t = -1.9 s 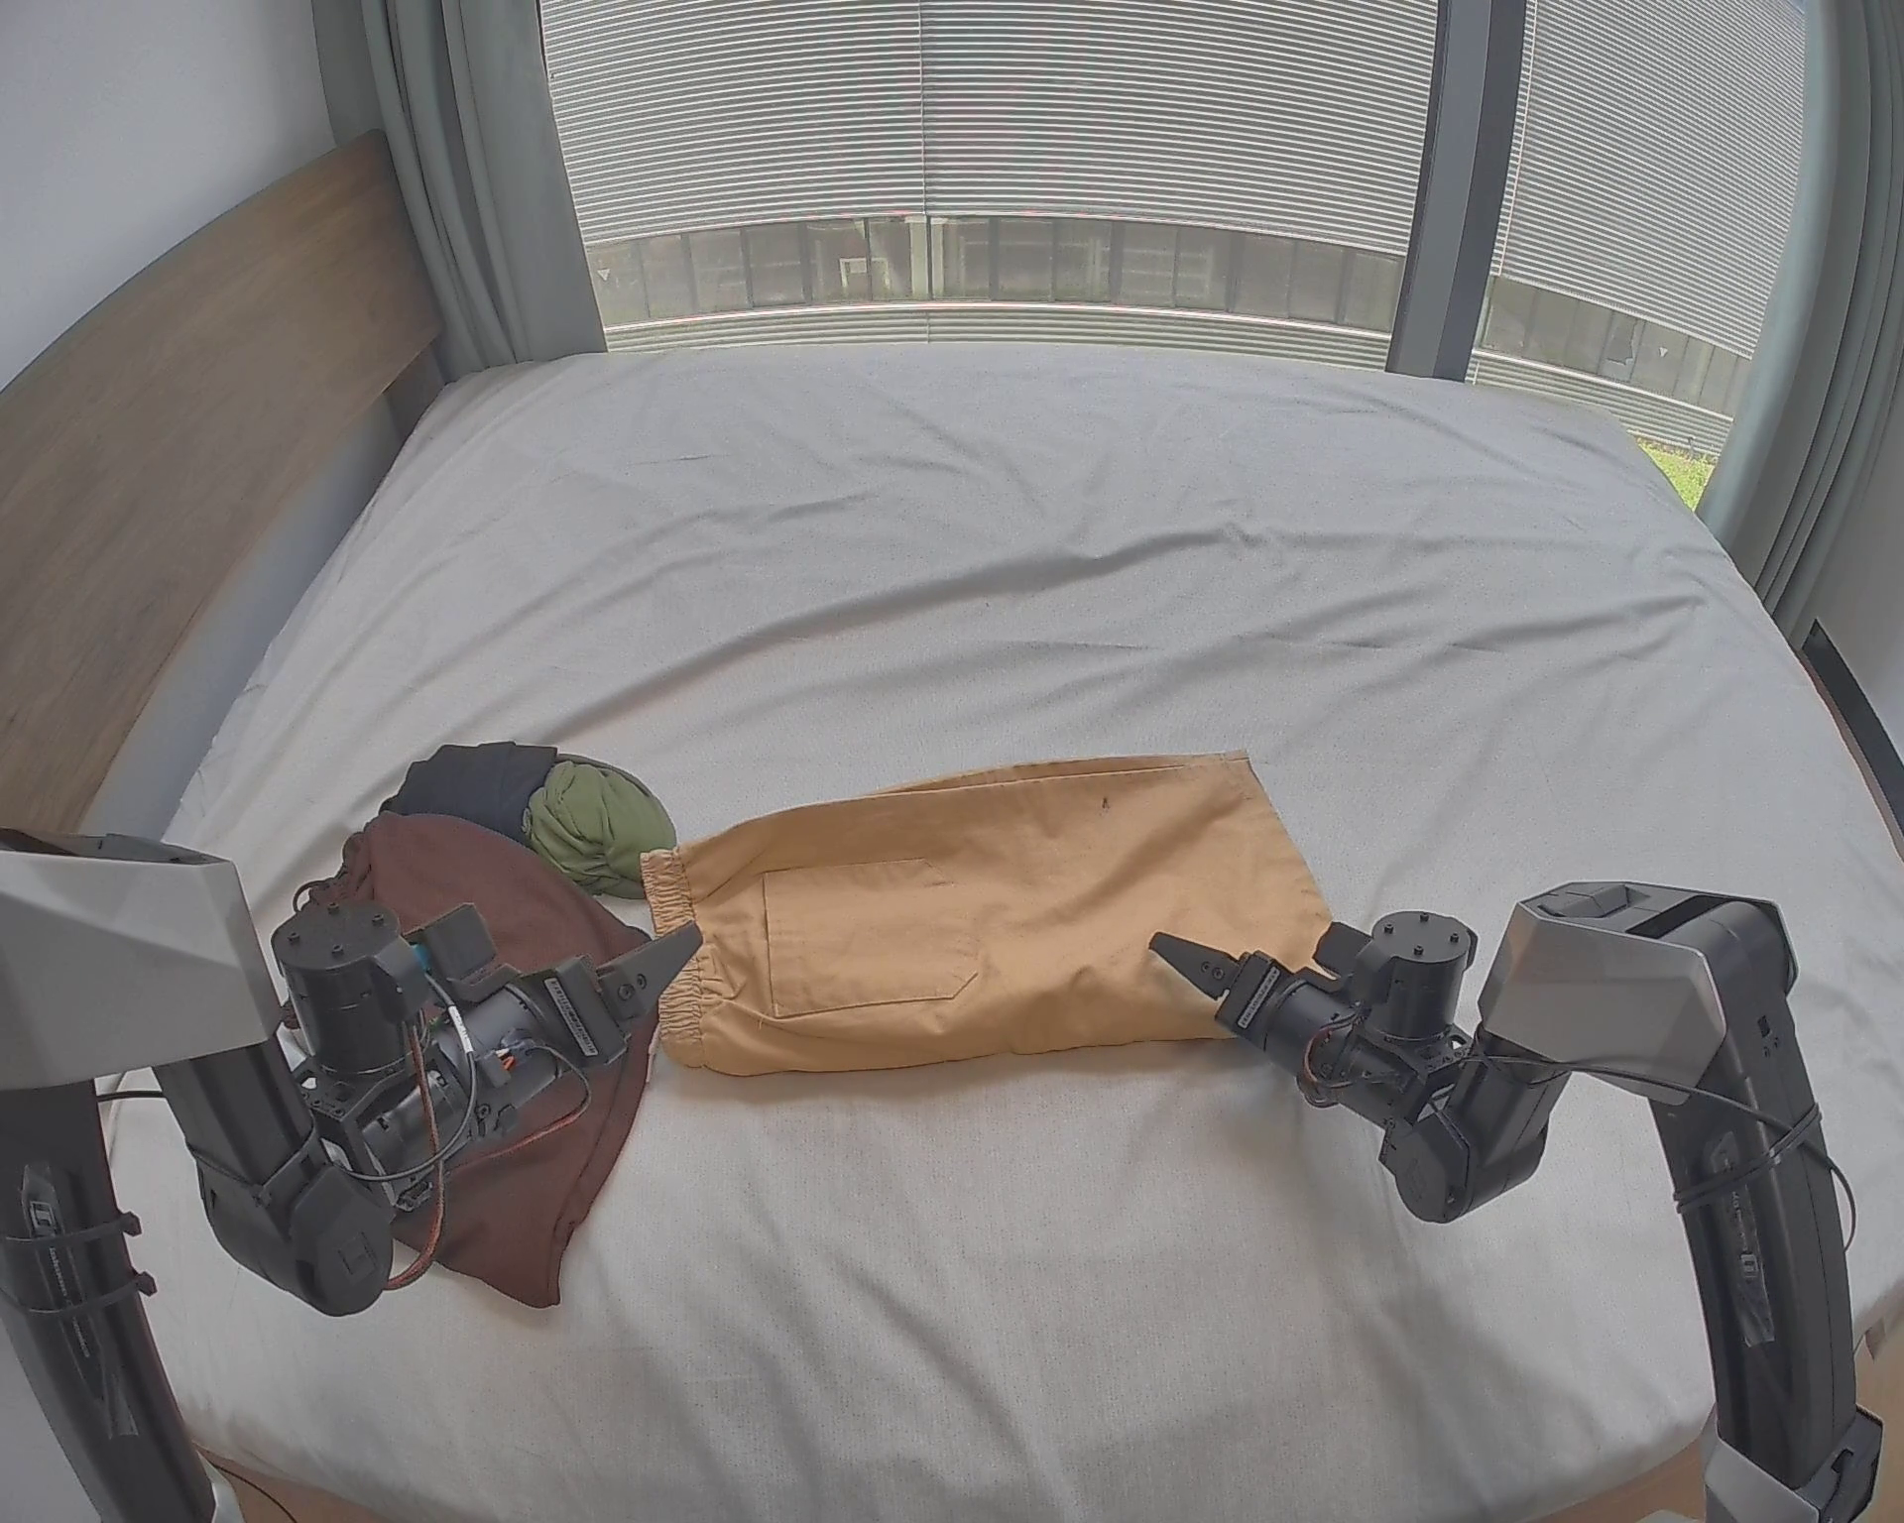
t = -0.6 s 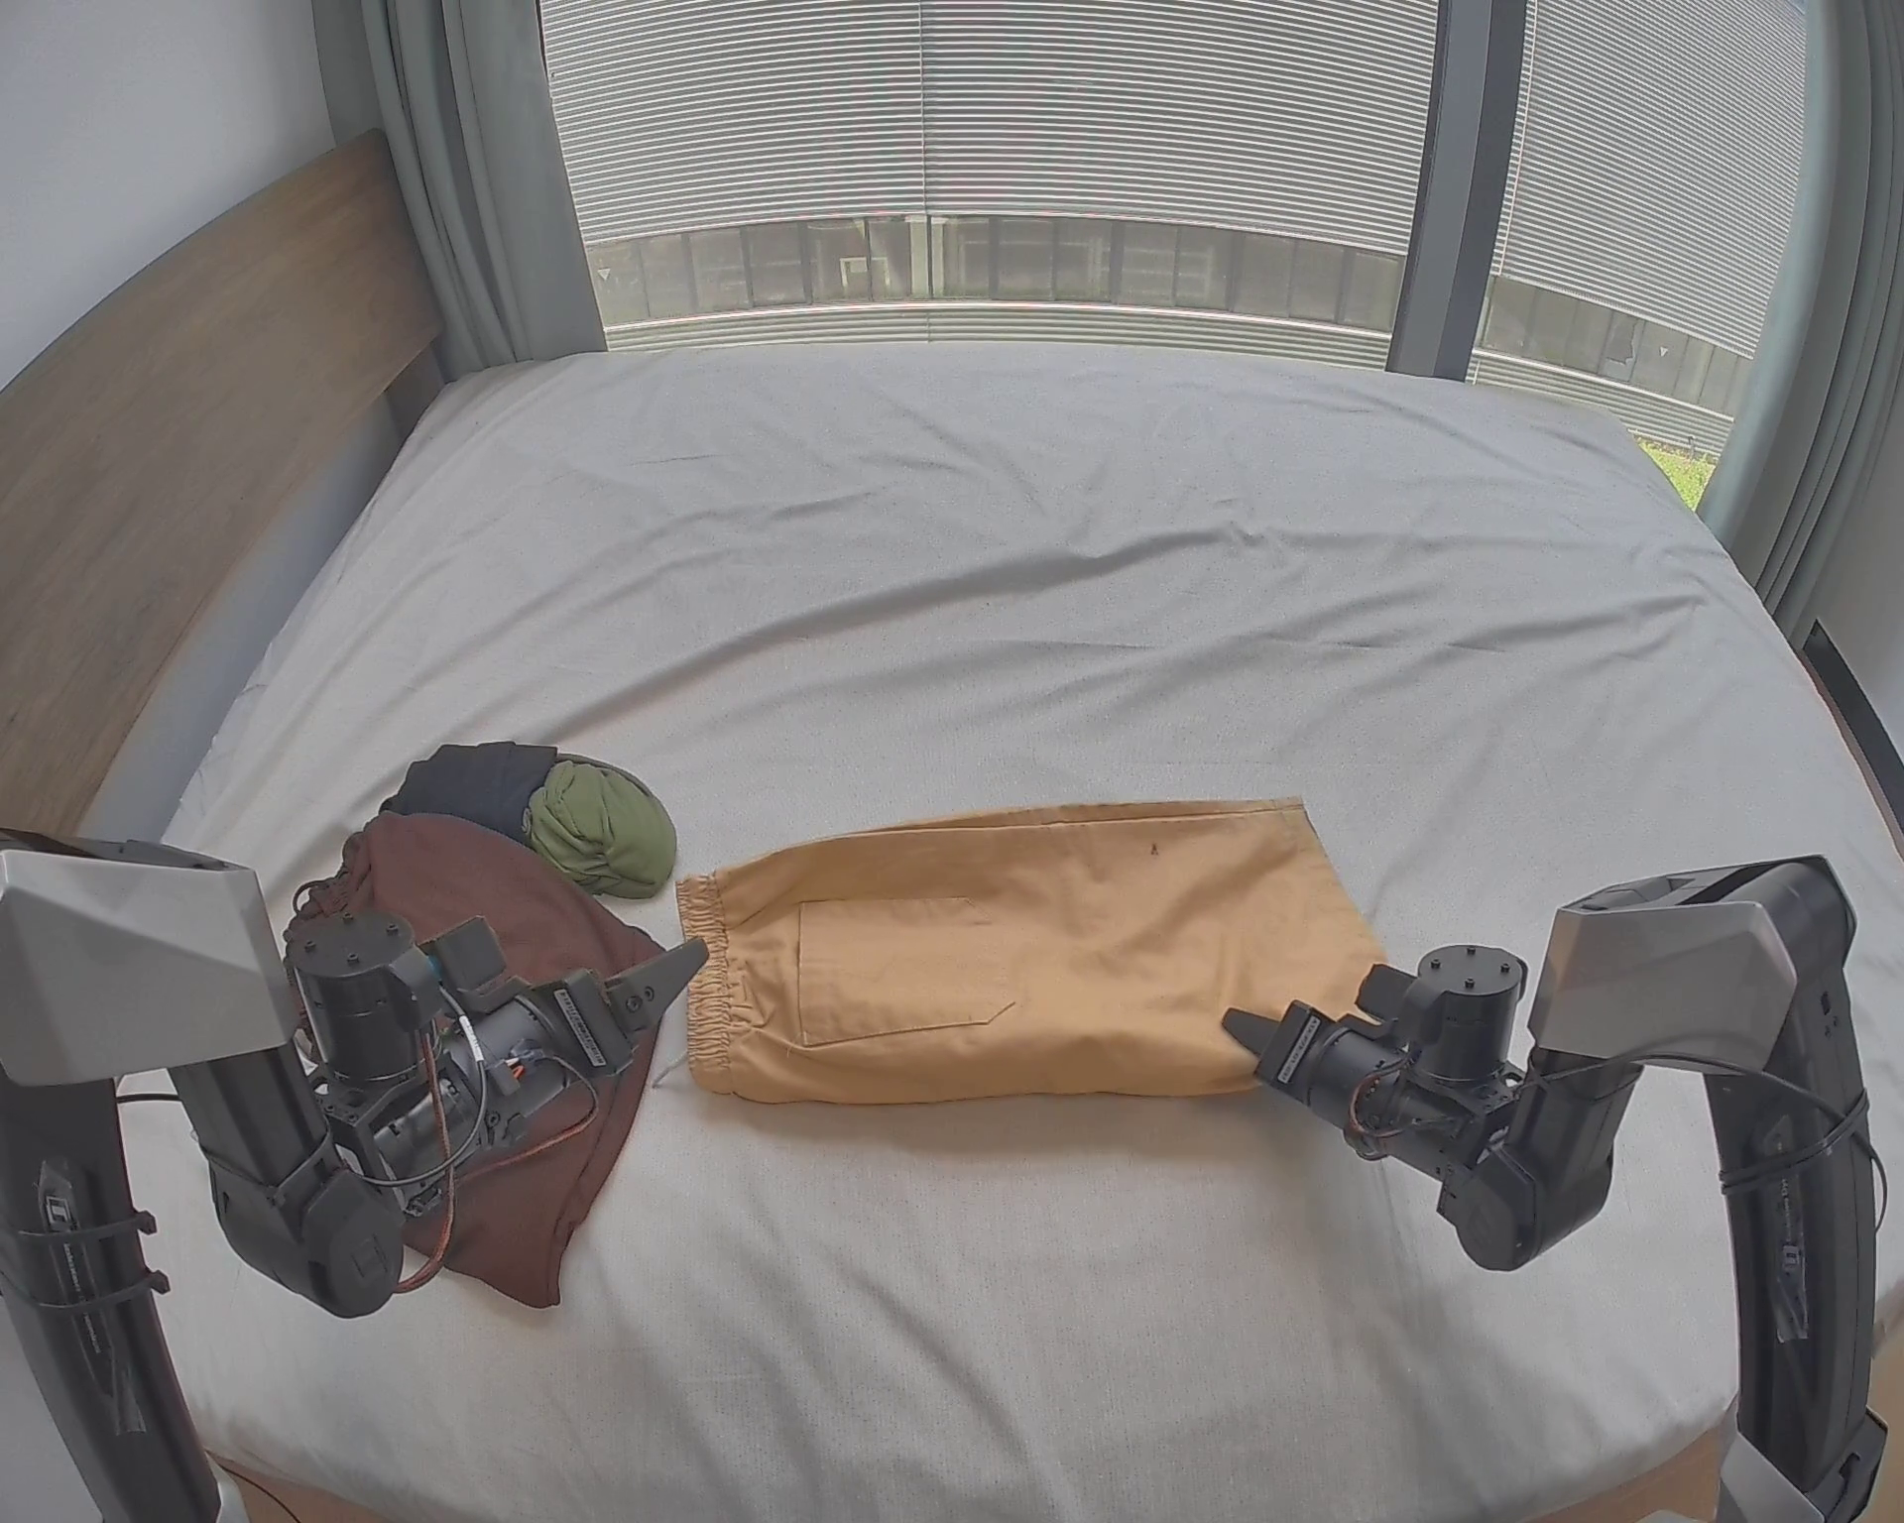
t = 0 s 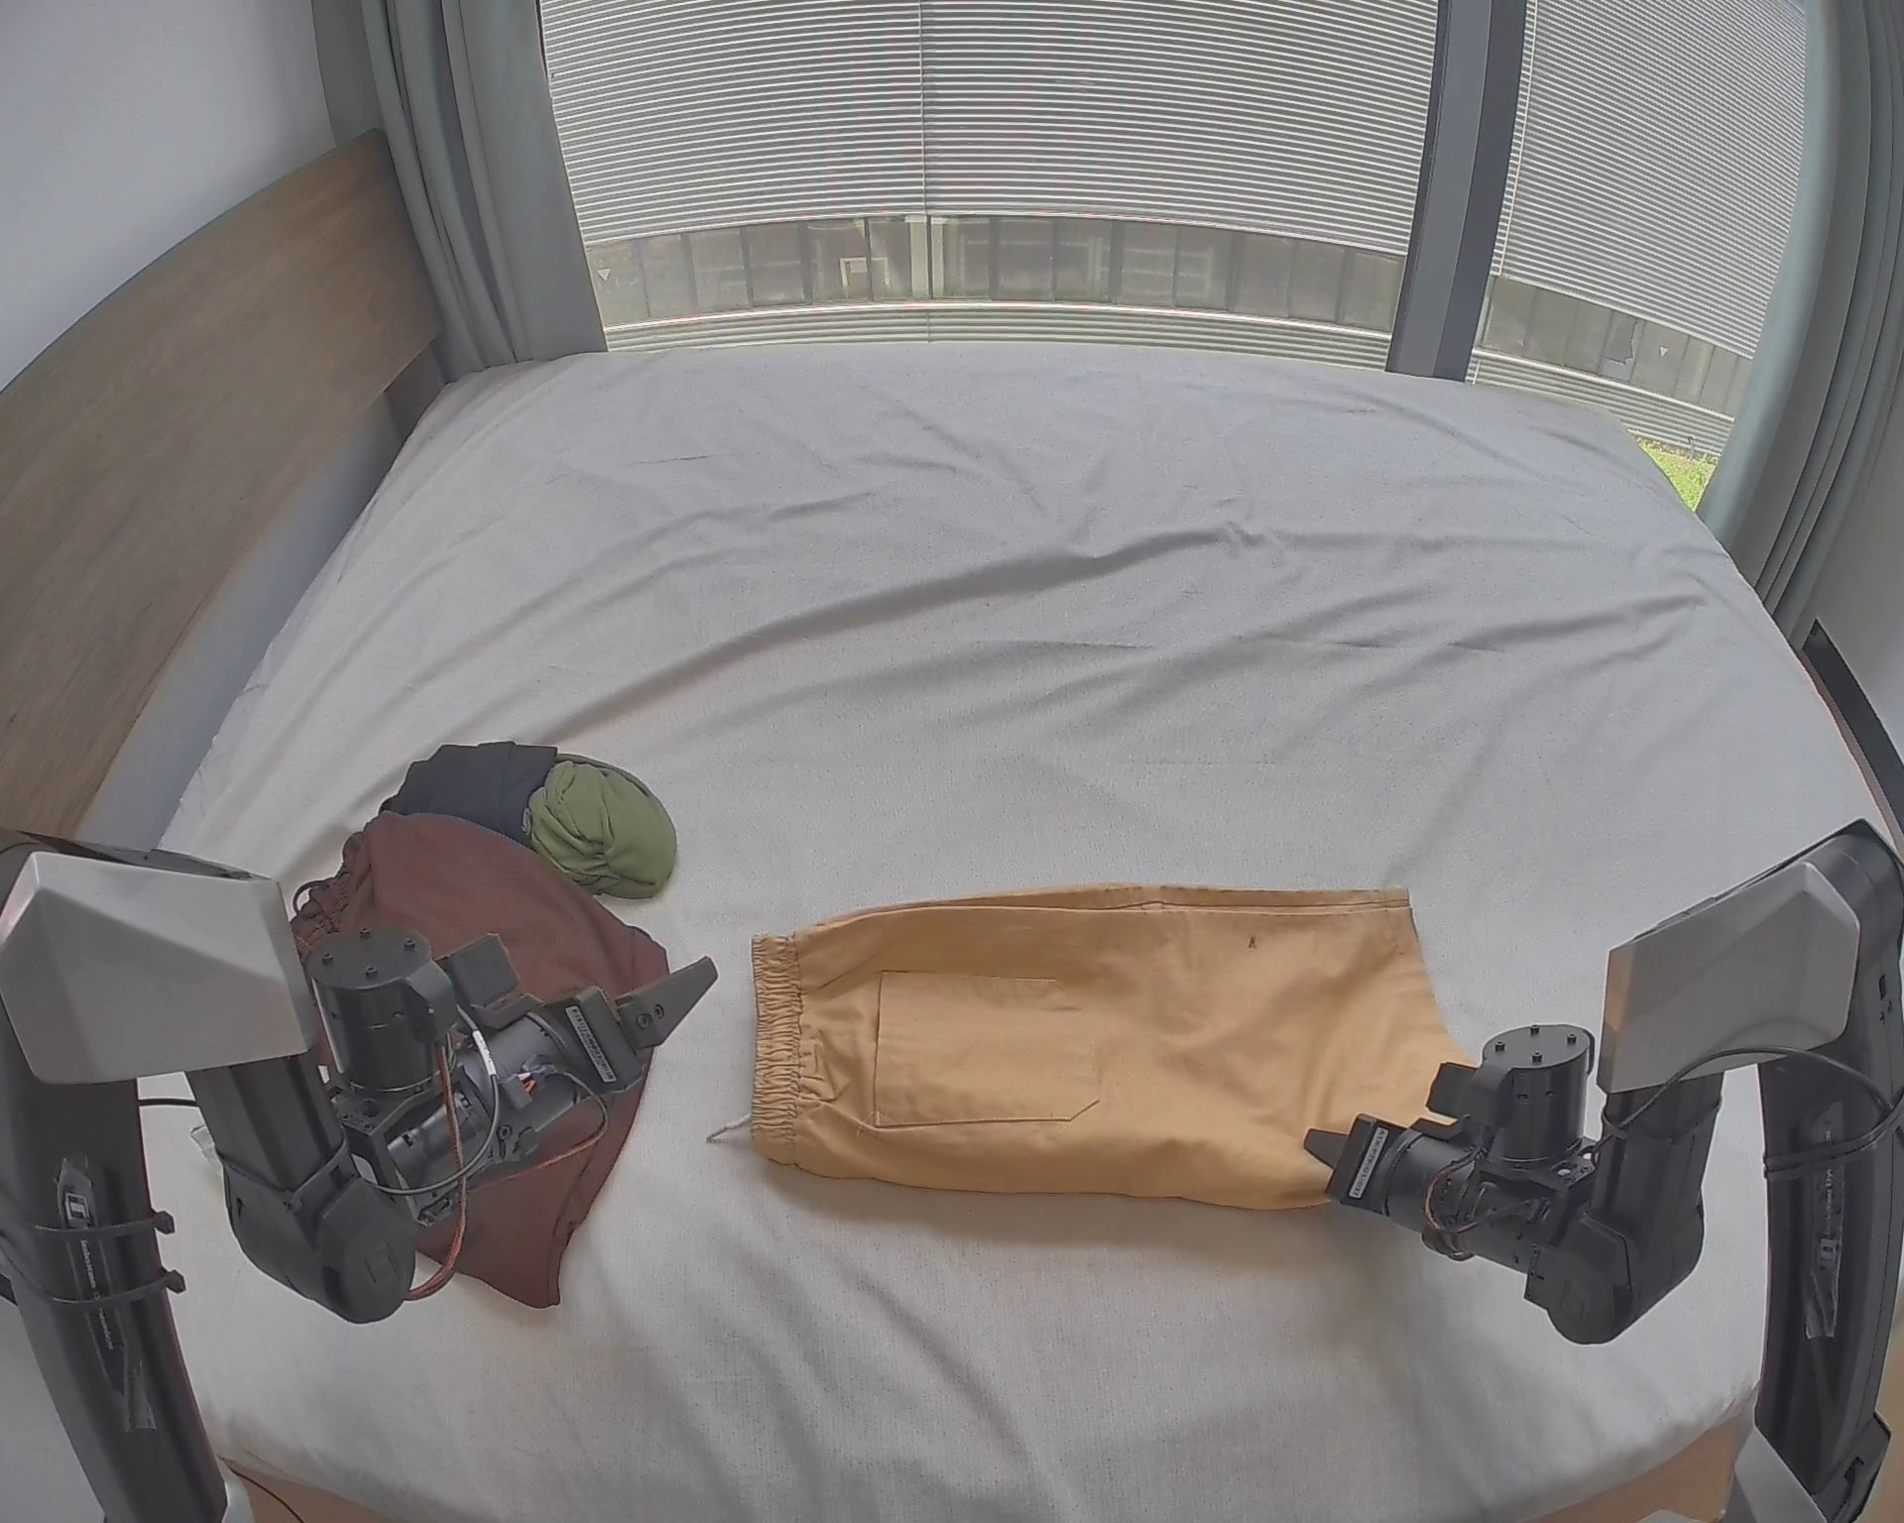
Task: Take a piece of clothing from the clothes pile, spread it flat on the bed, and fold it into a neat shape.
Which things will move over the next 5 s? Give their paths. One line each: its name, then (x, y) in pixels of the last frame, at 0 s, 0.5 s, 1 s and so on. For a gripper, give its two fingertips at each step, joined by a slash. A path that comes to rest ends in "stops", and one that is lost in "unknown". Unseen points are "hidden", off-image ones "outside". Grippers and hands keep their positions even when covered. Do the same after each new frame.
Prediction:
tan shorts: (1107, 1047) (1107, 1049) (1107, 1052) (1107, 1053) (1107, 1053) (1107, 1053) (1107, 1053) (1101, 1054) (1067, 1059) (1019, 1074) (970, 1089)
robot's left gripper: (606, 992)/(706, 965) (645, 1031)/(737, 988) (675, 1073)/(769, 1035) (710, 1126)/(802, 1085) (754, 1152)/(842, 1105) (783, 1135)/(872, 1090) (794, 1093)/(878, 1047) (822, 1074)/(836, 1065) (760, 1037)/(773, 1028) (690, 1034)/(704, 1027) (606, 1052)/(621, 1048)
robot's right gripper: (1313, 1131)/(1320, 1133) (1270, 1150)/(1361, 1175) (1225, 1192)/(1326, 1203) (1191, 1112)/(1290, 1126) (1205, 1094)/(1301, 1112) (1212, 1078)/(1308, 1097) stops

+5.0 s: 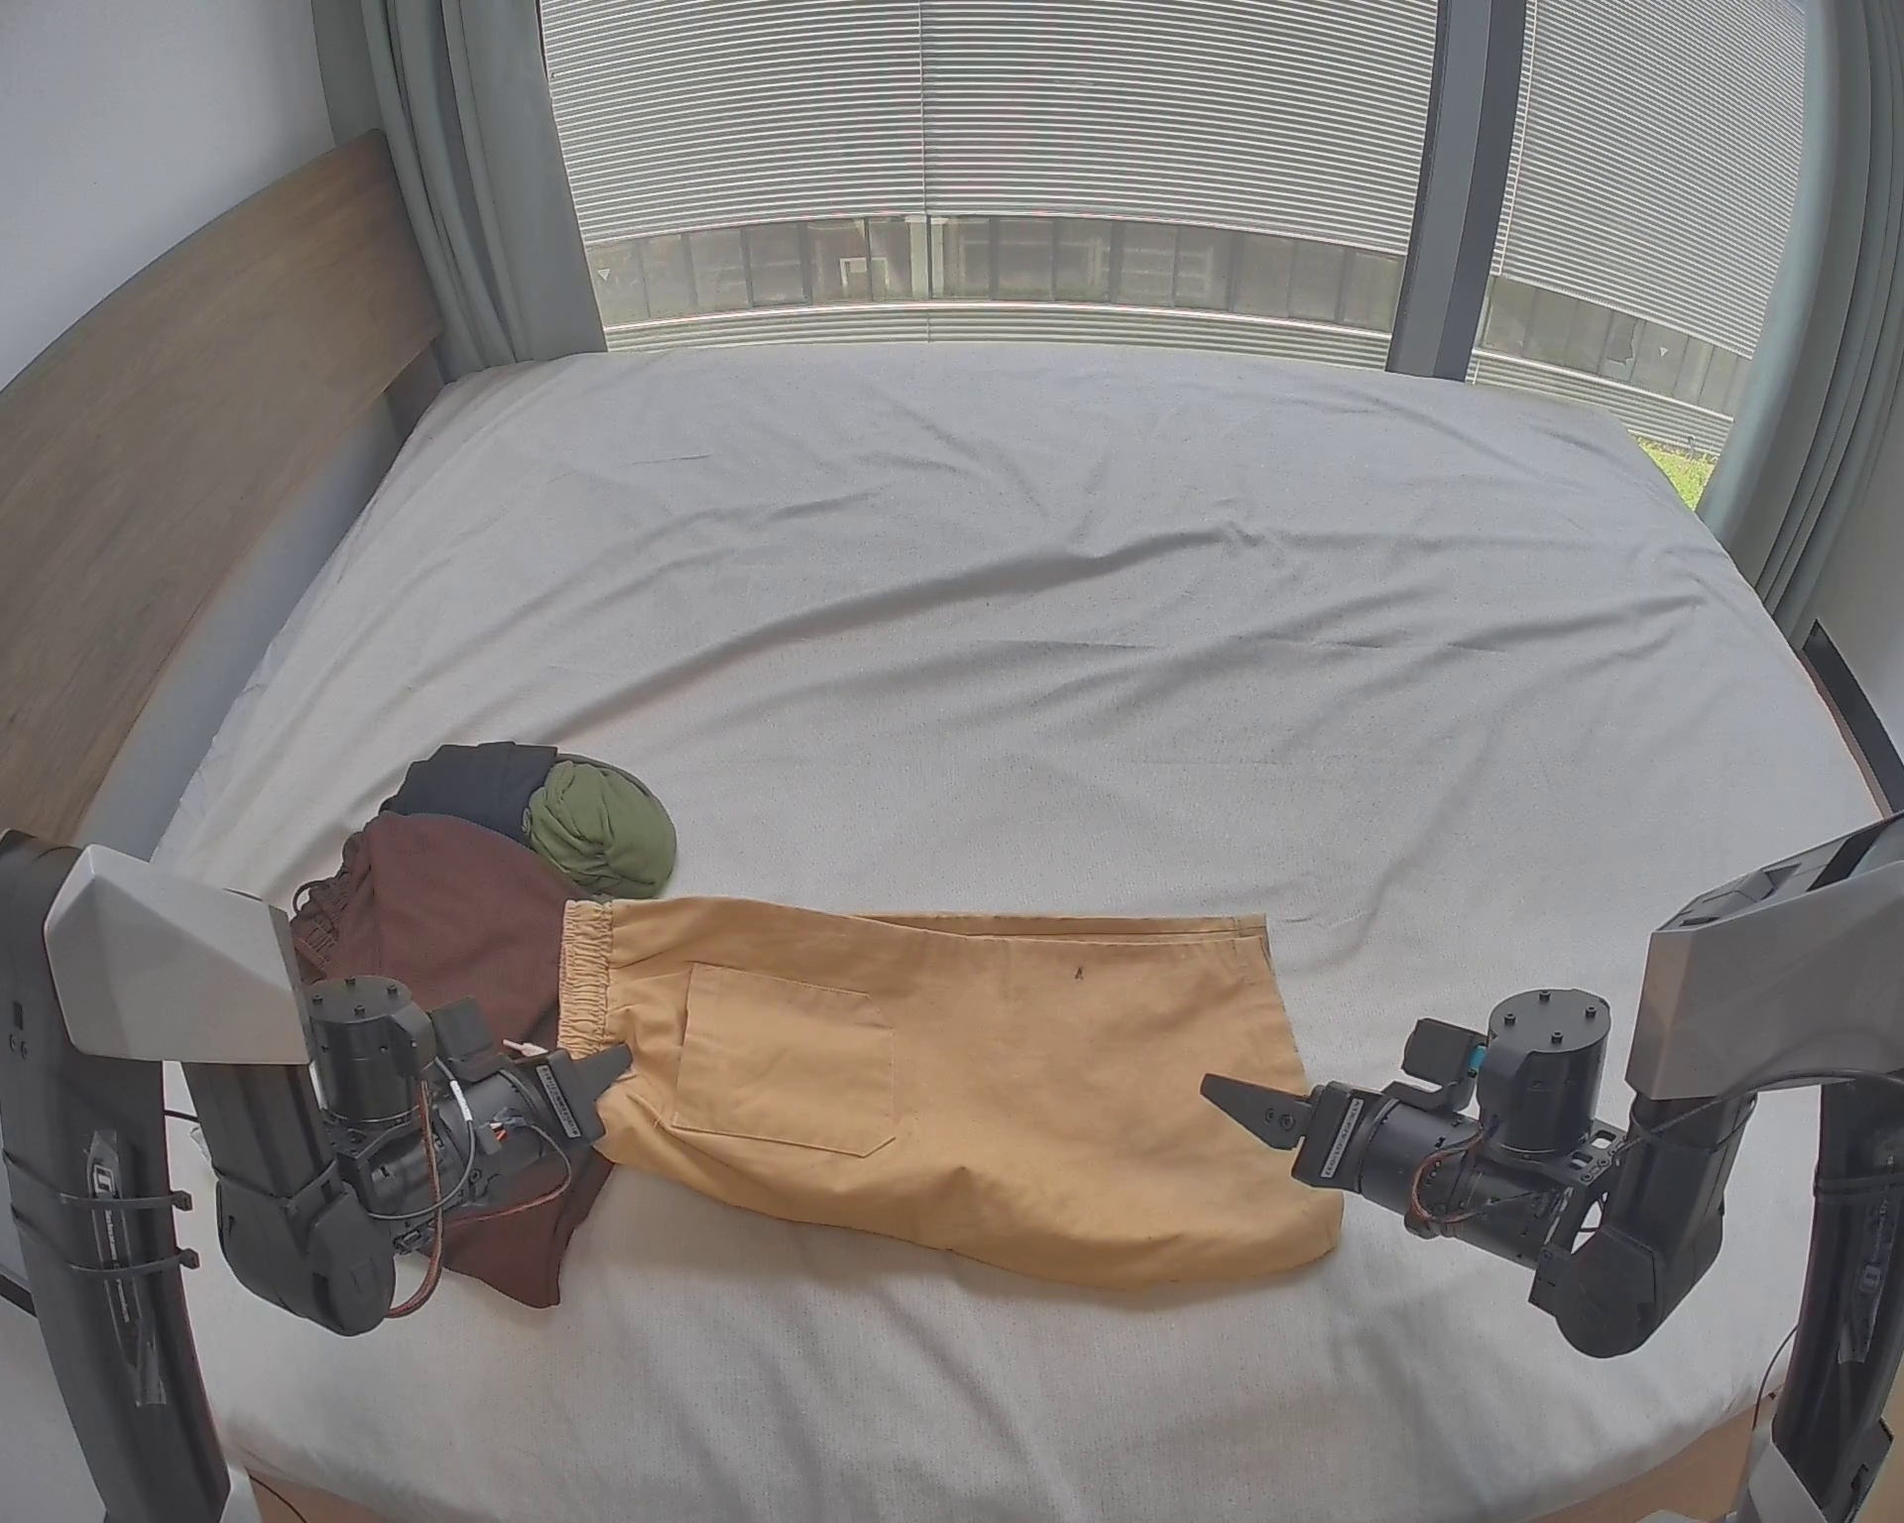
tan shorts: (970, 1089) (987, 1085) (1011, 1083) (1048, 1082) (1082, 1085) (1109, 1092) (1128, 1096) (1139, 1099) stops
robot's left gripper: (606, 1052)/(621, 1048) (639, 1033)/(655, 1030) (730, 1007)/(747, 1006) (854, 982)/(872, 982) (967, 993)/(985, 993) (1068, 1026)/(1087, 1026) (1150, 1032)/(1170, 1033) (1188, 1056)/(1208, 1057) (1170, 1062)/(1251, 1066) (1131, 984)/(1265, 983) (904, 885)/(1034, 861)
robot's right gripper: (1211, 1074)/(1307, 1093) (1212, 1075)/(1307, 1095) (1220, 1066)/(1314, 1088) (1245, 1039)/(1336, 1065) (1291, 986)/(1377, 1020) (1317, 958)/(1399, 997) (1327, 948)/(1407, 988) (1329, 945)/(1409, 985) (1328, 945)/(1408, 985) (1315, 958)/(1396, 997) (1238, 1031)/(1321, 1030)

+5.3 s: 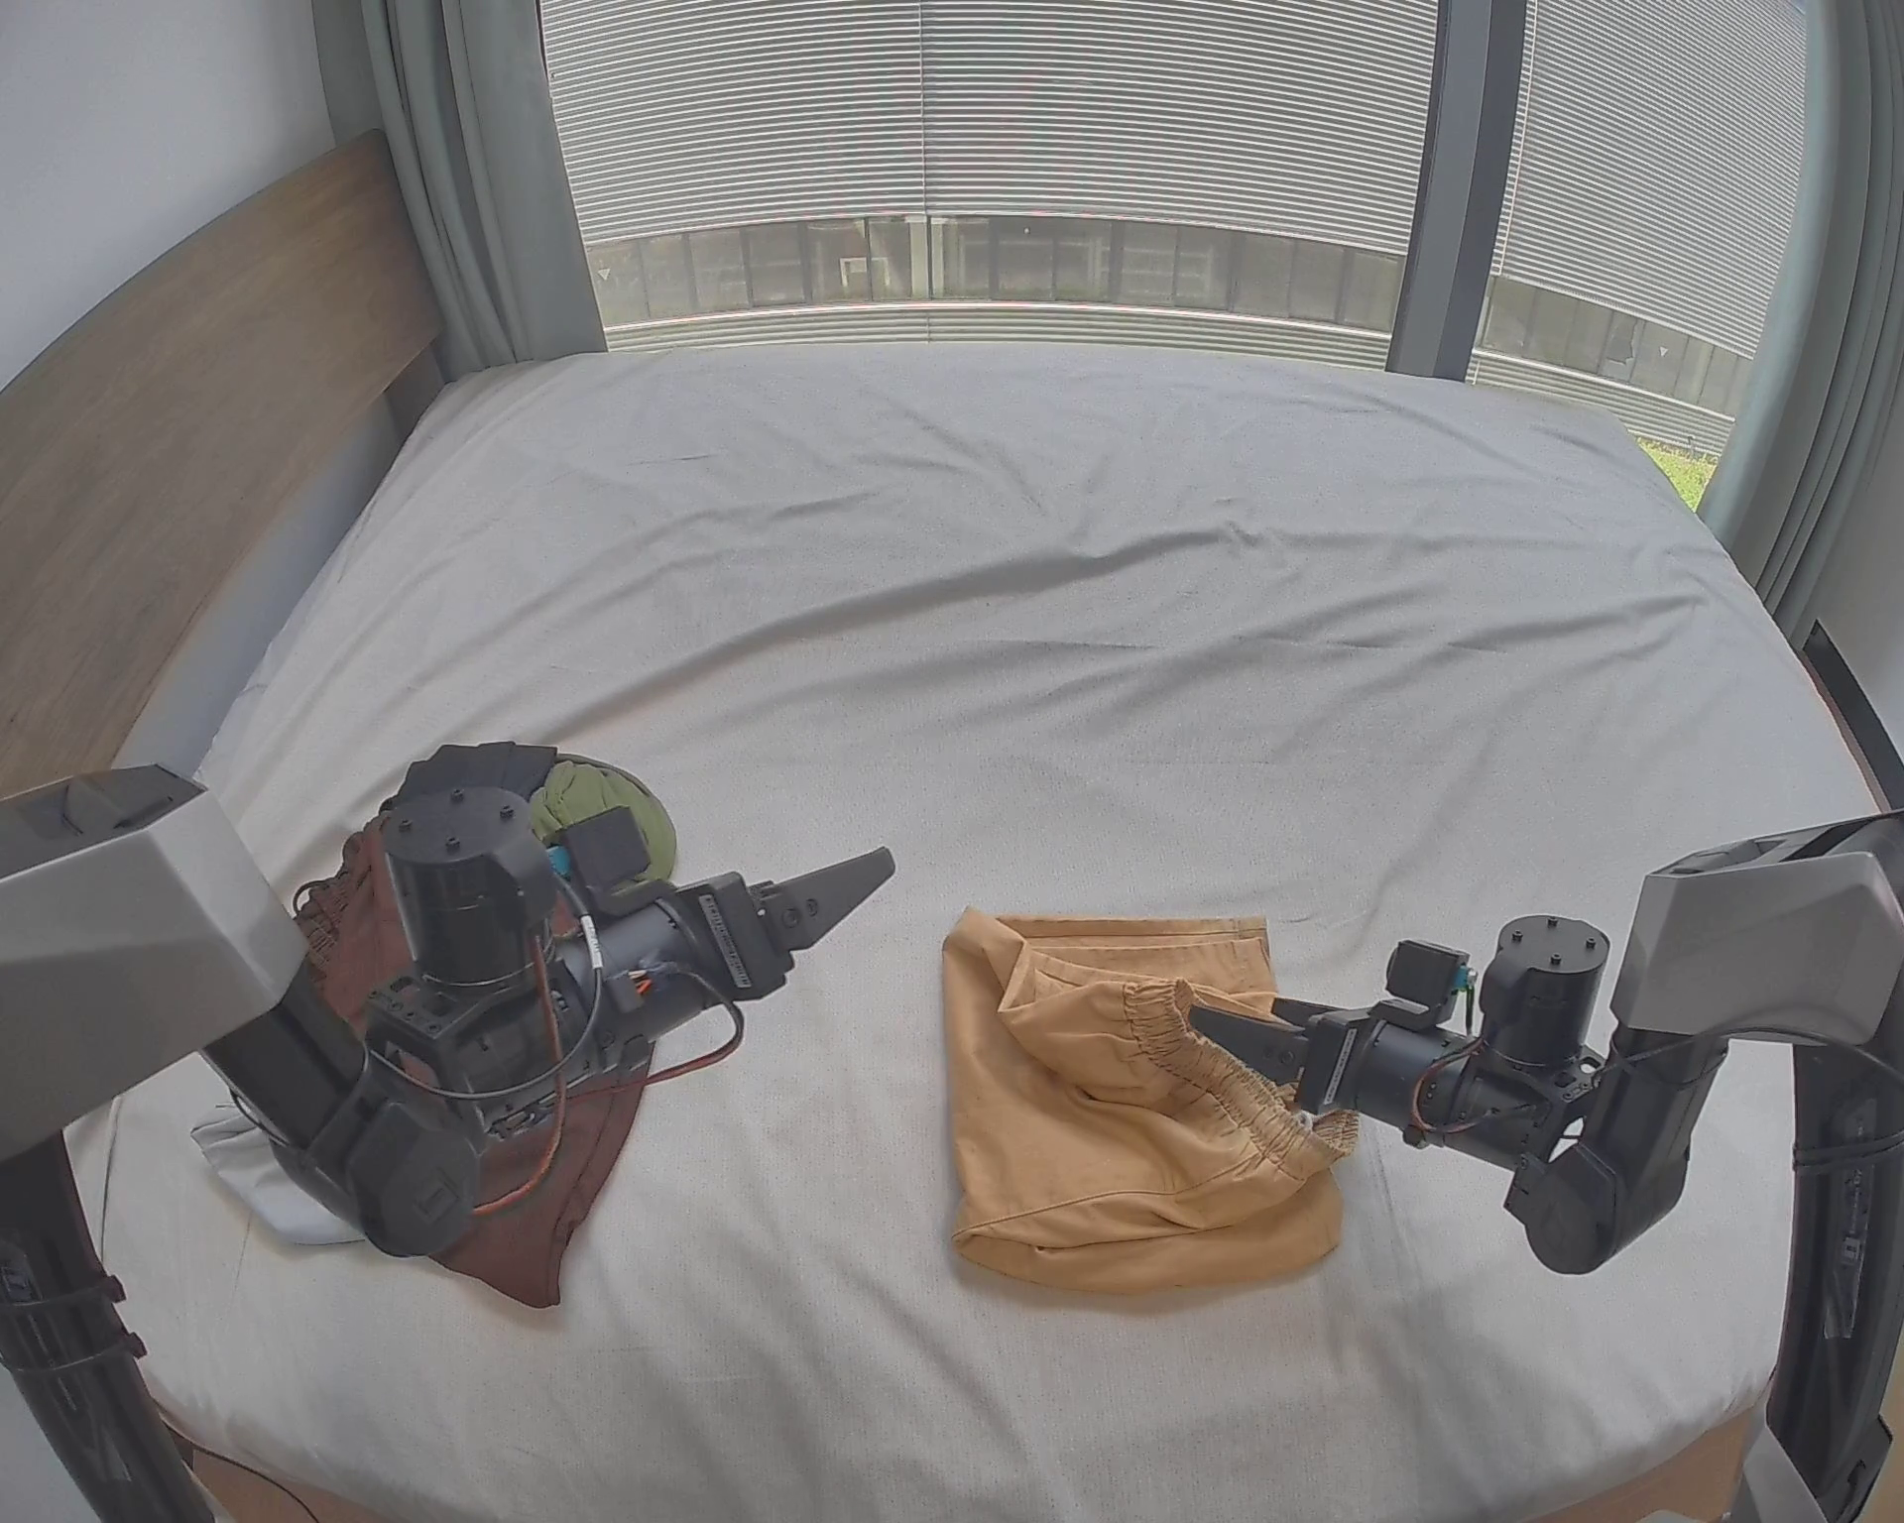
robot's left gripper: (772, 883)/(884, 856) (722, 897)/(824, 874) (731, 913)/(832, 893) (742, 927)/(842, 909) (742, 927)/(843, 909) (740, 928)/(842, 911) stops
robot's right gripper: (1200, 1007)/(1281, 1000) (1120, 1015)/(1202, 991) (1151, 1022)/(1156, 1020) (1239, 1015)/(1244, 1014) (1310, 987)/(1315, 987) (1338, 997)/(1346, 997) (1312, 1064)/(1402, 1061) (1327, 1108)/(1414, 1119) (1260, 1159)/(1346, 1182) (1202, 1179)/(1288, 1205) (1208, 1159)/(1273, 1181)

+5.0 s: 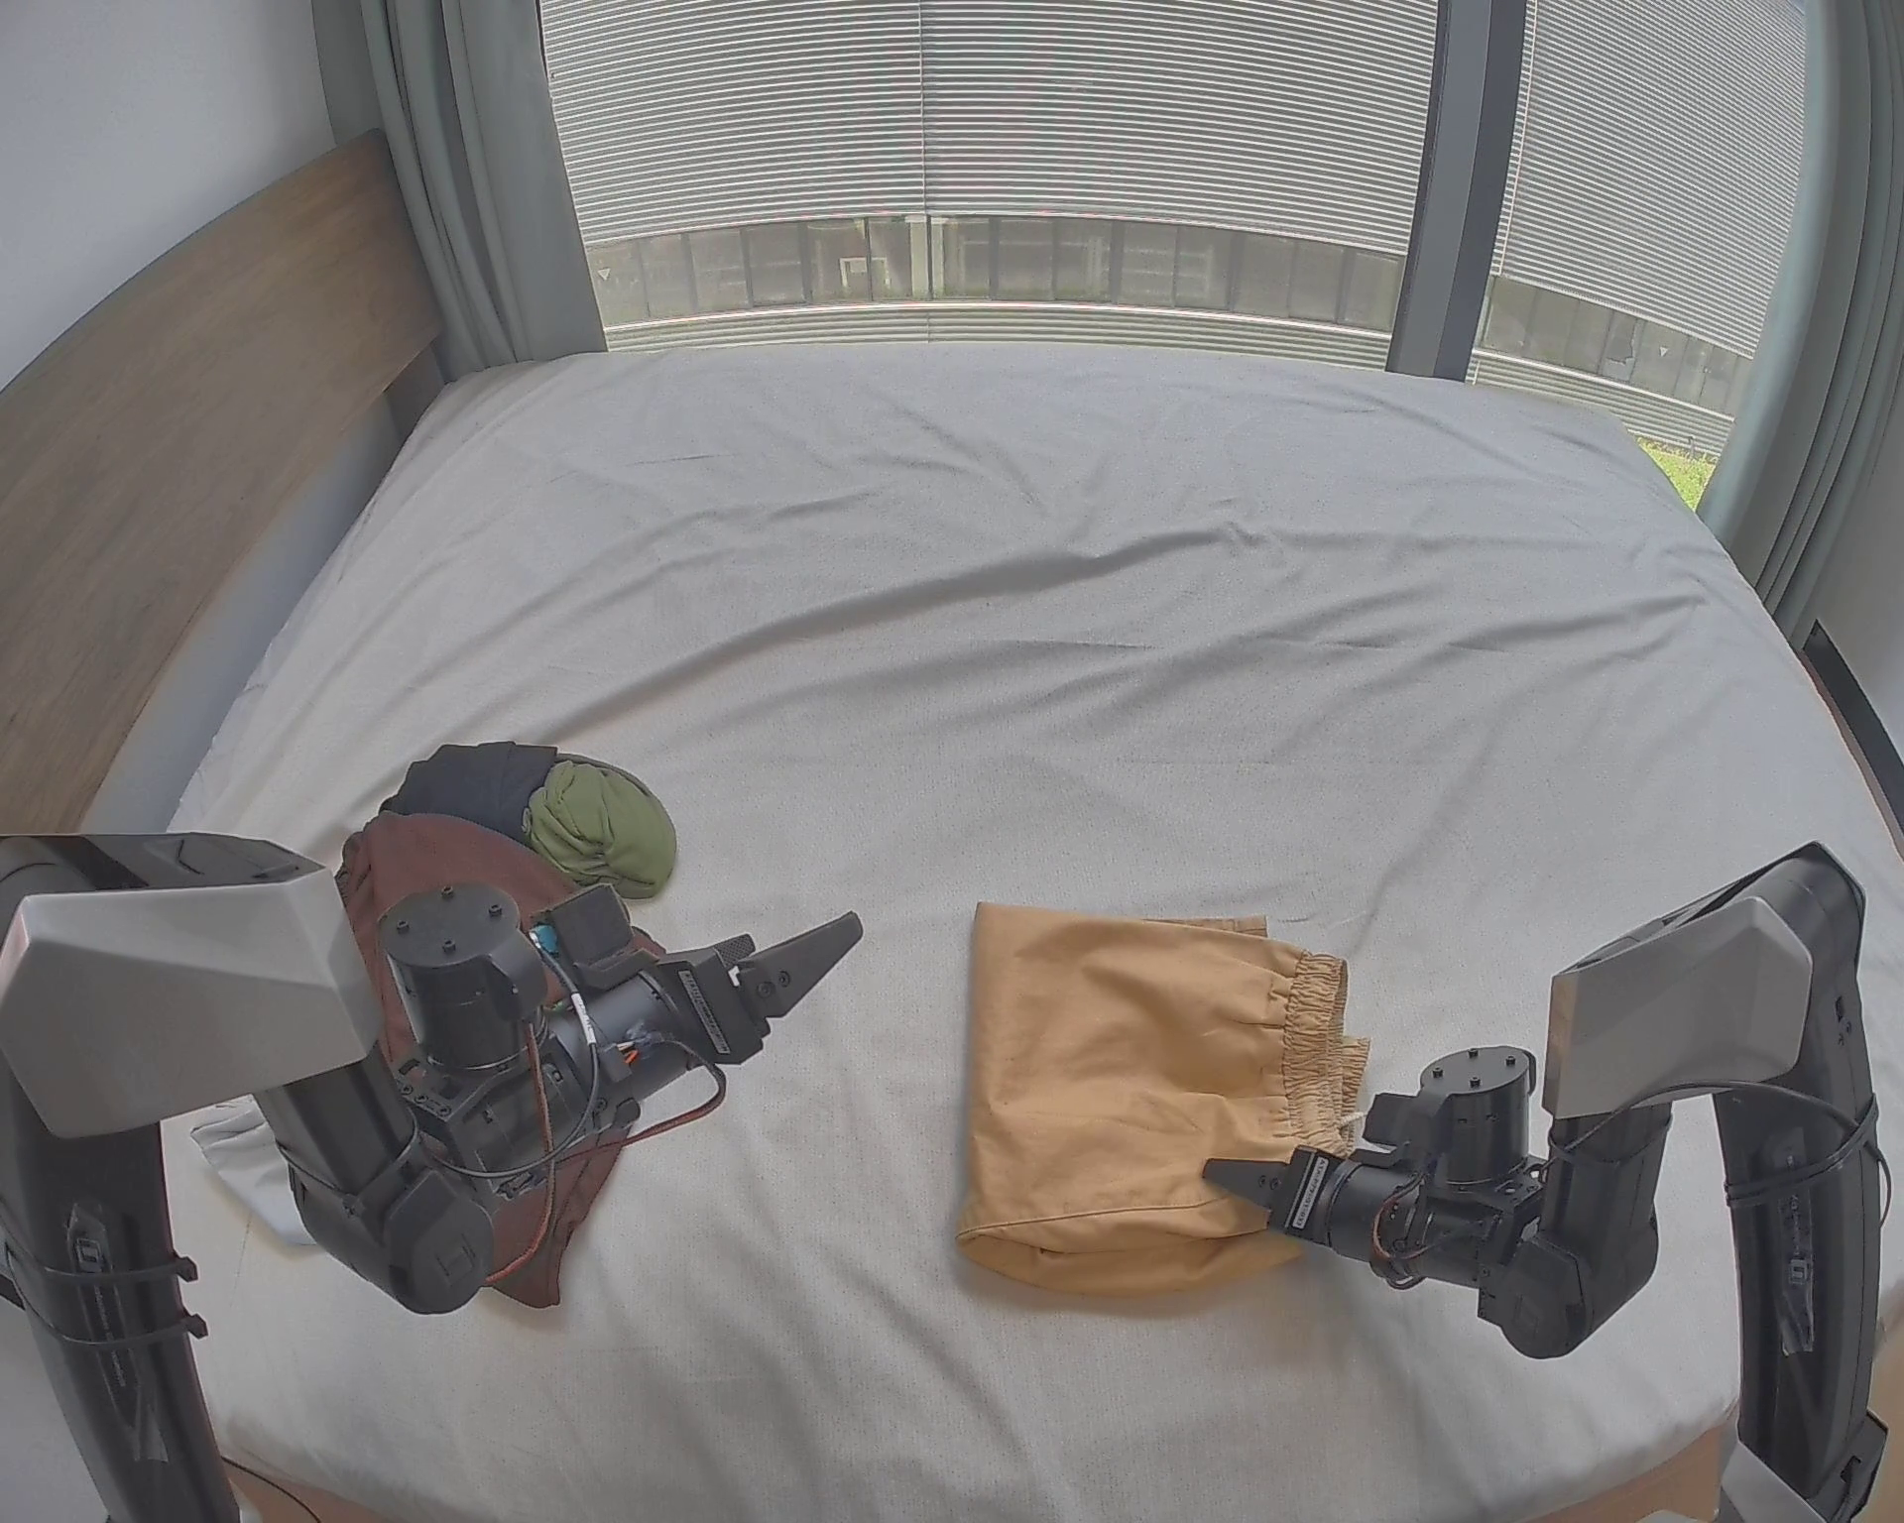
tan shorts: (1151, 1101) (1145, 1095) (1145, 1095) (1140, 1036) (1135, 939) (1120, 796) (1086, 715) (1059, 693) (1058, 750) (1057, 807) (1062, 839)
robot's right gripper: (1208, 1159)/(1273, 1181) (1225, 1161)/(1238, 1165) (1224, 1156)/(1237, 1160) (1218, 1037)/(1230, 1042) (1203, 855)/(1215, 862) (1179, 695)/(1191, 704) (1140, 625)/(1152, 636) (1107, 603)/(1119, 613) (1085, 592)/(1098, 601) (1108, 784)/(1121, 791) (1127, 858)/(1141, 864)

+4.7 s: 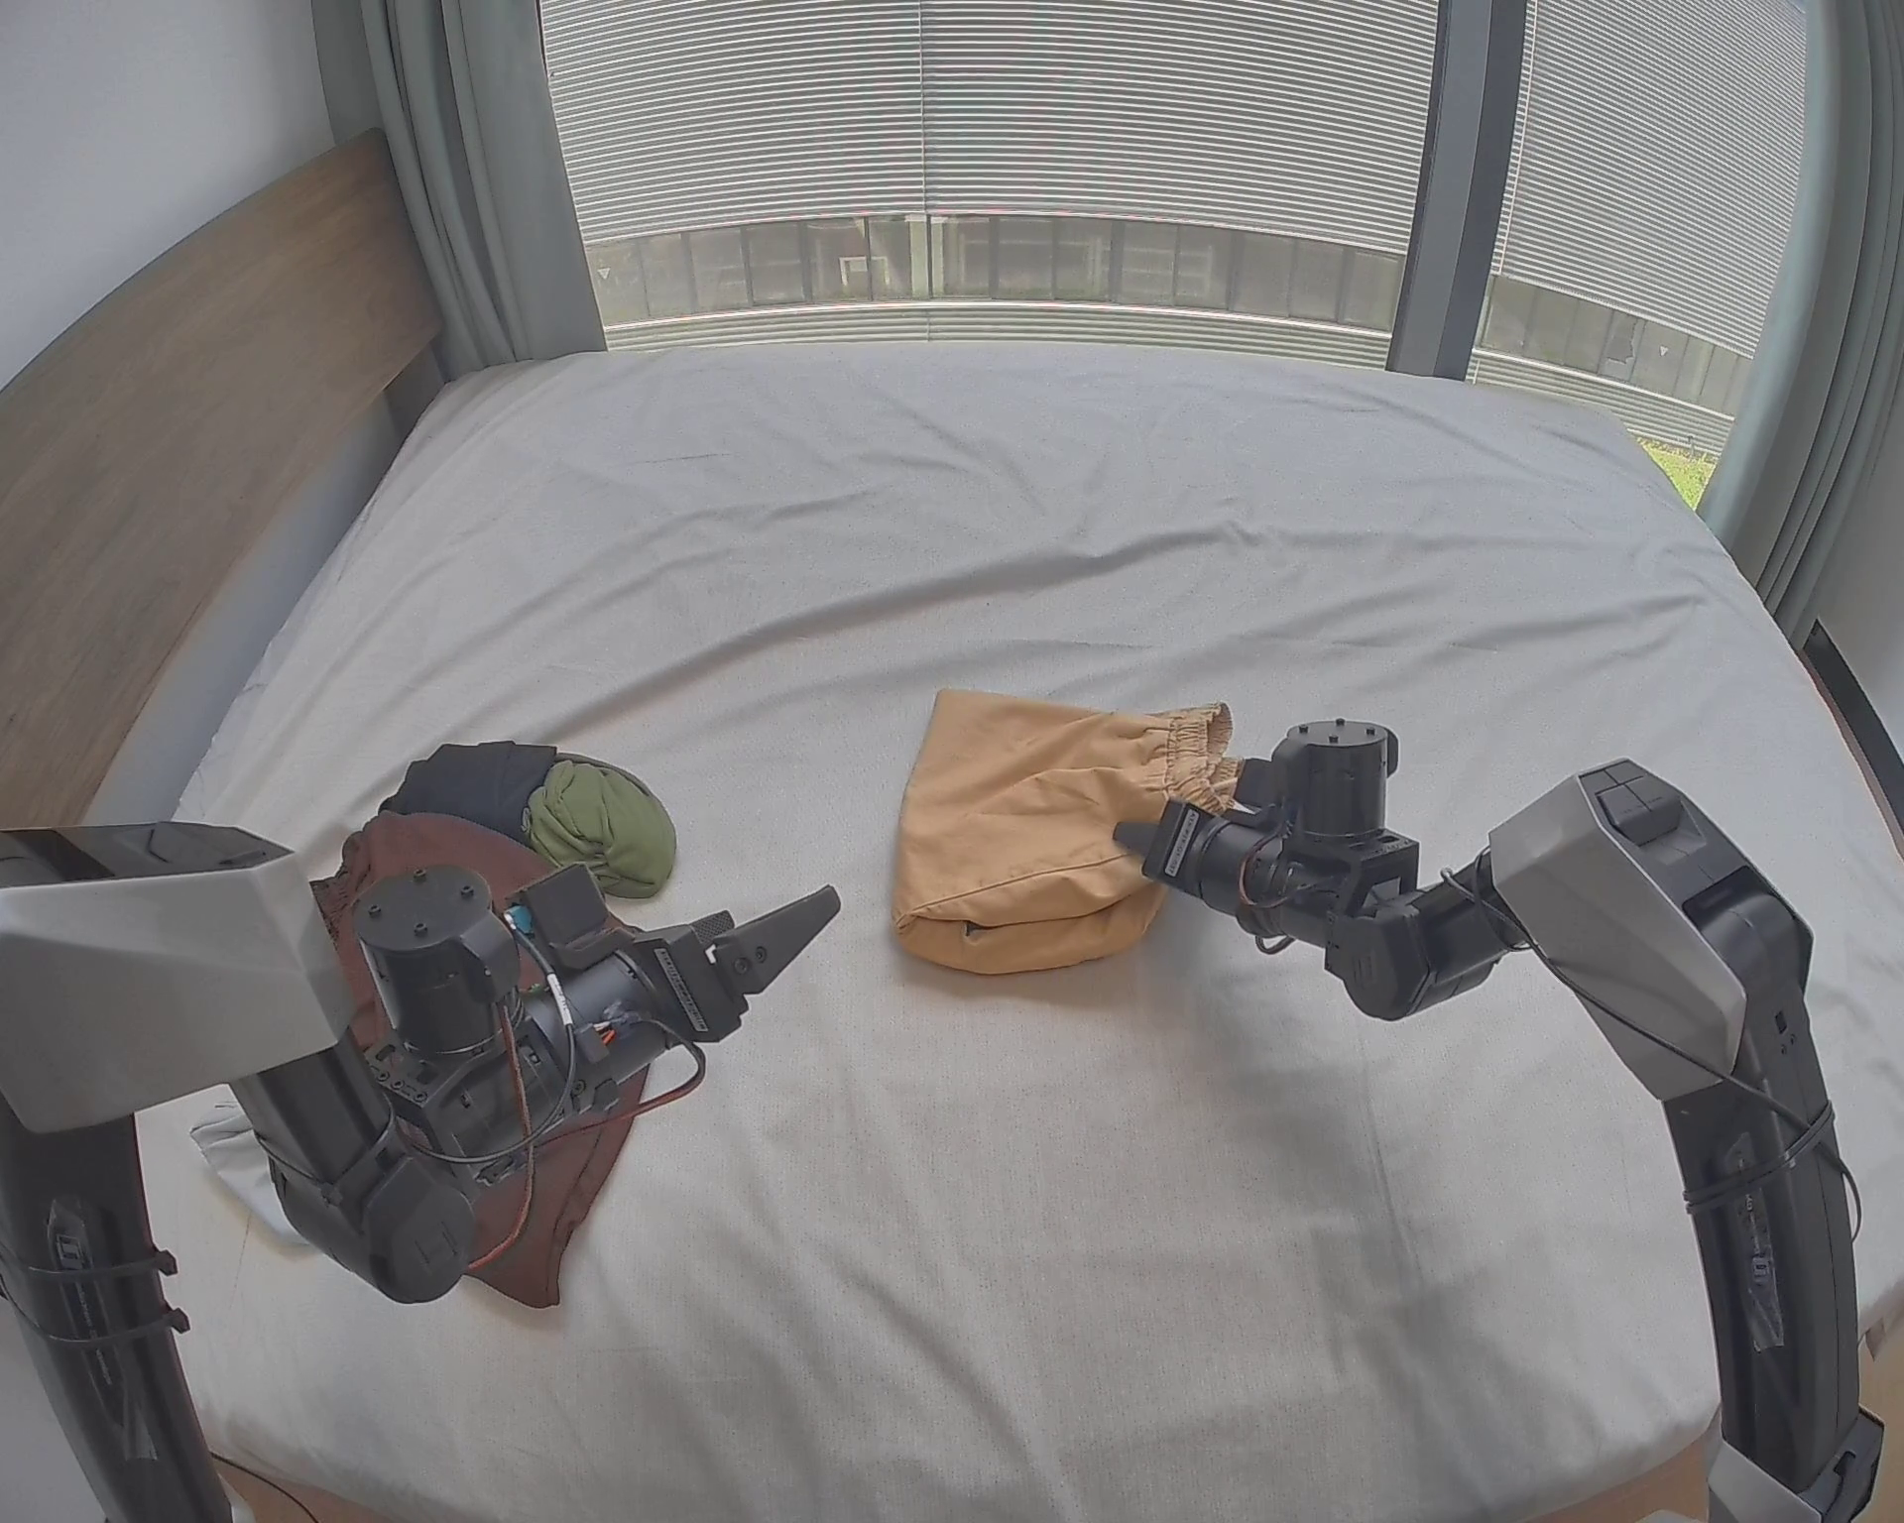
robot's left gripper: (726, 915)/(827, 896) (727, 912)/(828, 893) (727, 910)/(828, 891) (726, 906)/(826, 887) (723, 893)/(824, 873) (711, 890)/(810, 869) (703, 873)/(802, 851) (641, 802)/(754, 808) (462, 855)/(571, 939) (315, 1190)/(416, 1398) (178, 1290)/(300, 1443)
robot's right gripper: (1122, 822)/(1135, 829) (1127, 865)/(1140, 871) (1100, 862)/(1164, 889) (1224, 828)/(1313, 872) (1180, 688)/(1275, 737) (1093, 794)/(1188, 836) (1089, 813)/(1186, 856) (1249, 640)/(1364, 688) (1677, 653)/(1744, 695) outside (1817, 1243)/(1902, 1170)

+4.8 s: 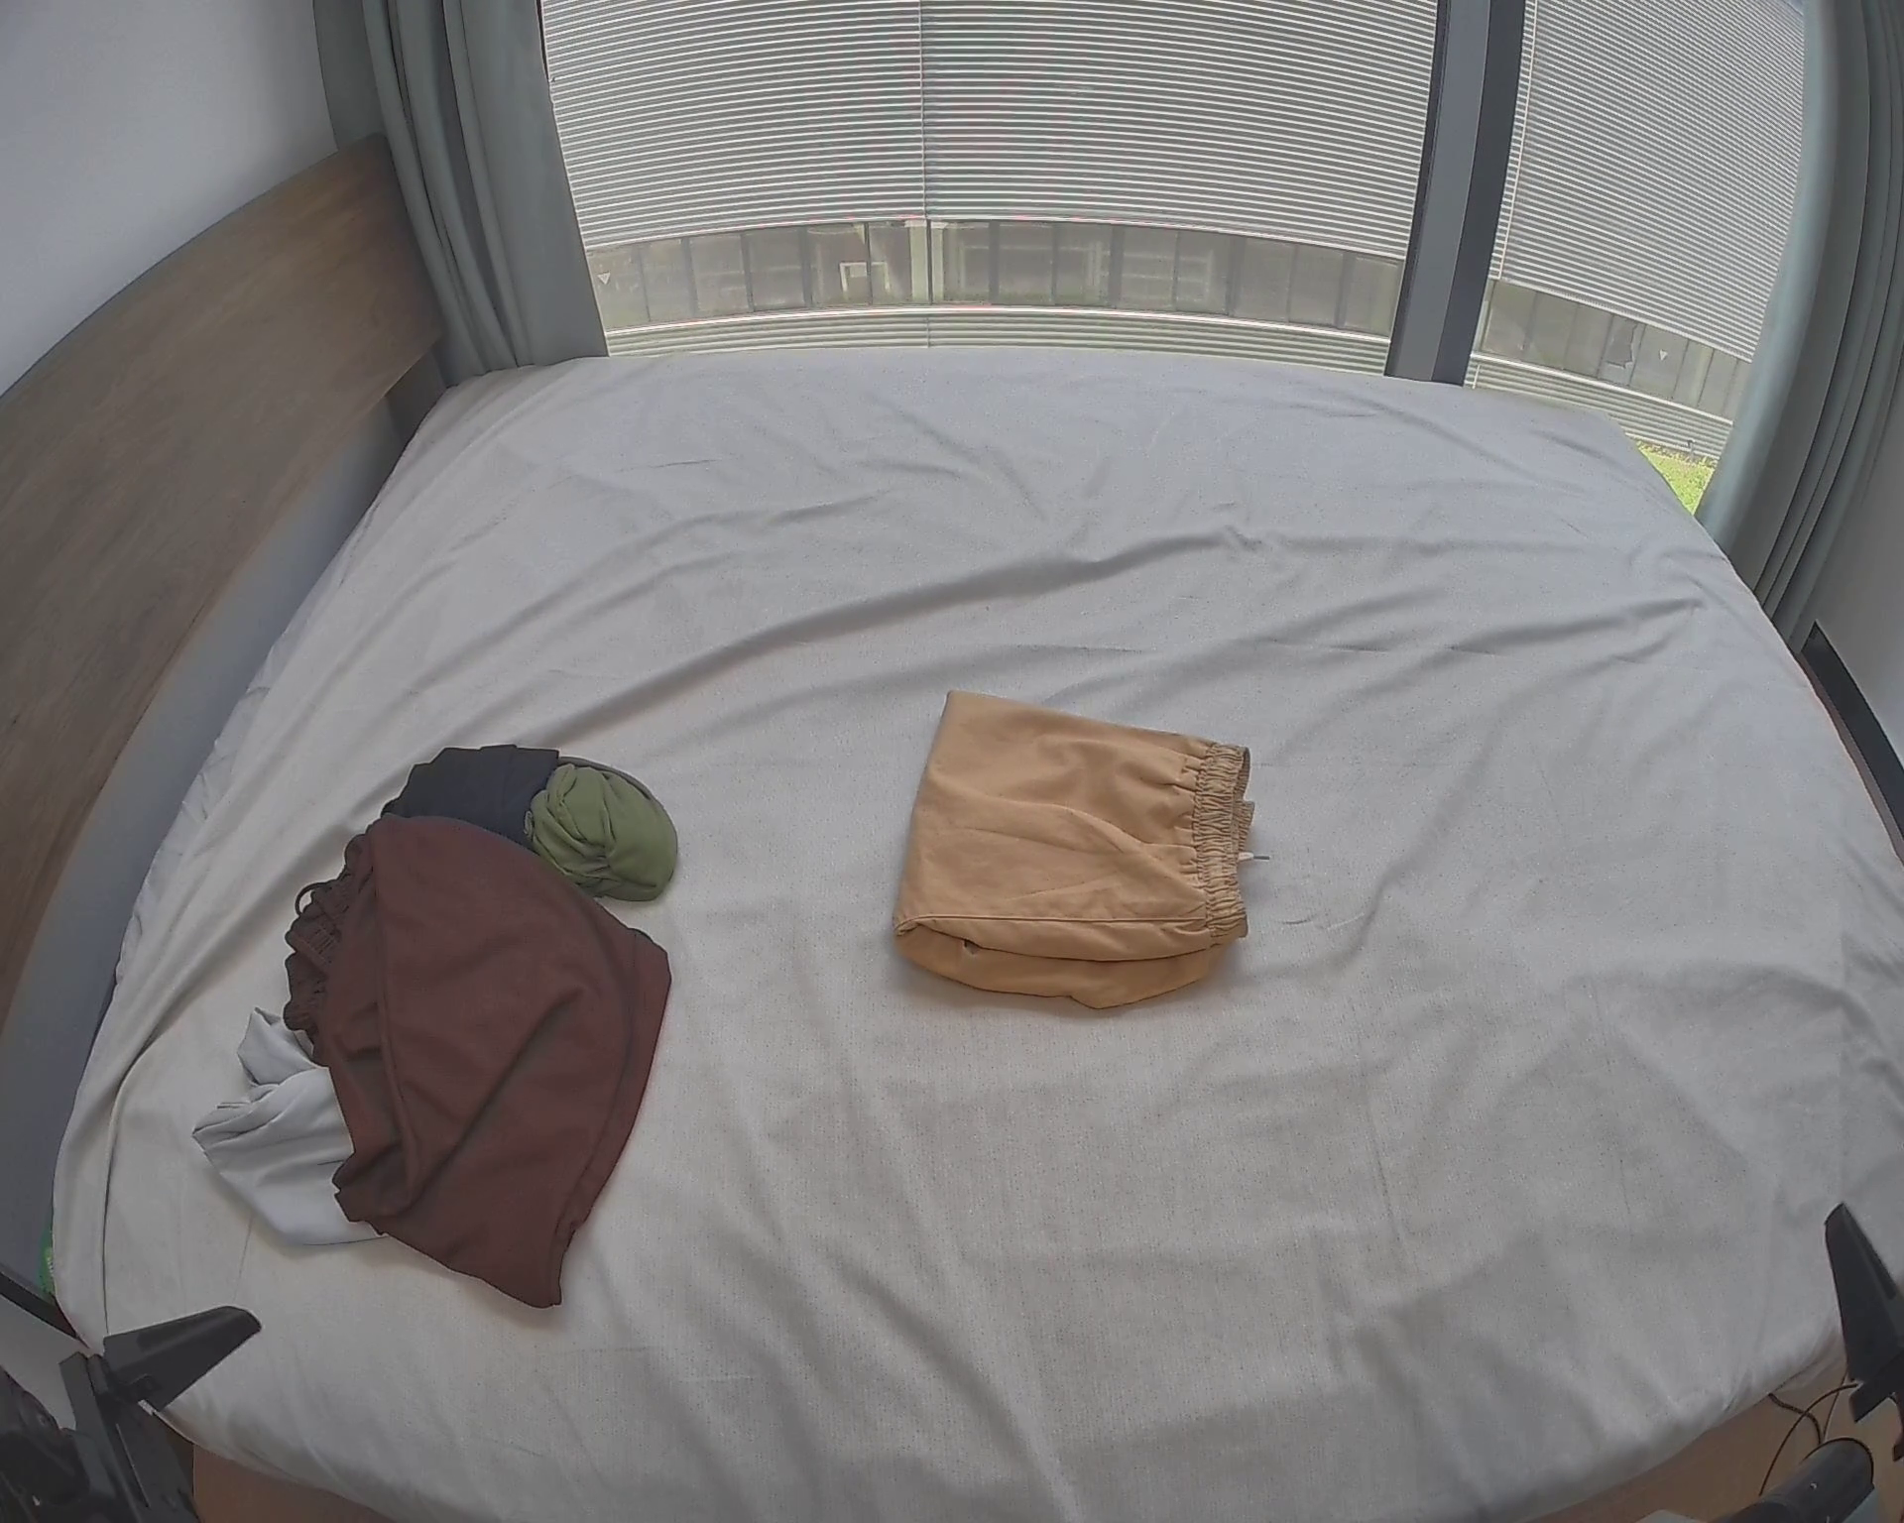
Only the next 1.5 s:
robot's left gripper: (253, 1316)/outside (122, 1271)/(249, 1371) (93, 1275)/(231, 1361) (90, 1275)/(226, 1357)
robot's right gripper: (1848, 1190)/outside (1811, 1255)/(1901, 1186) stops

